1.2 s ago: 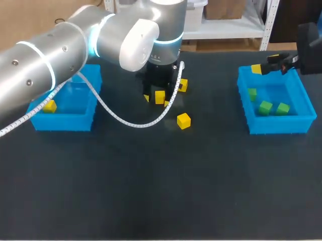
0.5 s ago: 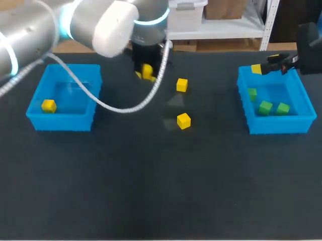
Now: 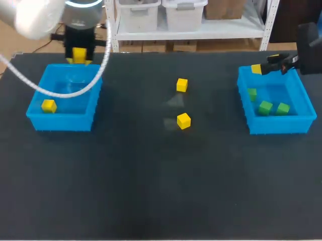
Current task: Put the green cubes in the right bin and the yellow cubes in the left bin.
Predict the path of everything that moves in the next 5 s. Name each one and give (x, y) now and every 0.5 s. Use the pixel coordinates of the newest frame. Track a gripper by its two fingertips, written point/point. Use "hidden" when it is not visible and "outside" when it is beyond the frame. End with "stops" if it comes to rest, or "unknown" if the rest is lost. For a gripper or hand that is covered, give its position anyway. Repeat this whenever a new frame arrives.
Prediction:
yellow cube: (80, 55) (59, 105) (59, 106) (59, 106) (59, 106) hidden hidden (59, 106) stops
yellow cube: (182, 85) (182, 85) (182, 85) (182, 85) (182, 85) (182, 85) (159, 69) (100, 44) (72, 79) (72, 106) (72, 110)
robot's left gripper: (70, 63)/(81, 64) (66, 60)/(93, 68) (129, 64)/(155, 78) (164, 77)/(189, 88) (169, 79)/(192, 91) (173, 85)/(187, 92) (170, 62)/(179, 65) (98, 35)/(108, 37) (58, 79)/(69, 80) (96, 68)/(125, 74) (153, 98)/(178, 115)

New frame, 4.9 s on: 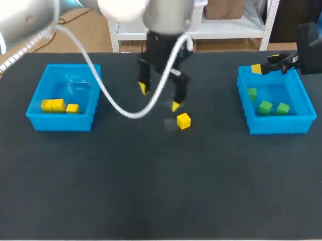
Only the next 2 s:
robot's left gripper: (146, 93)/(172, 108) (172, 110)/(189, 131) (172, 108)/(190, 126) (172, 113)/(190, 132) (178, 115)/(185, 121)

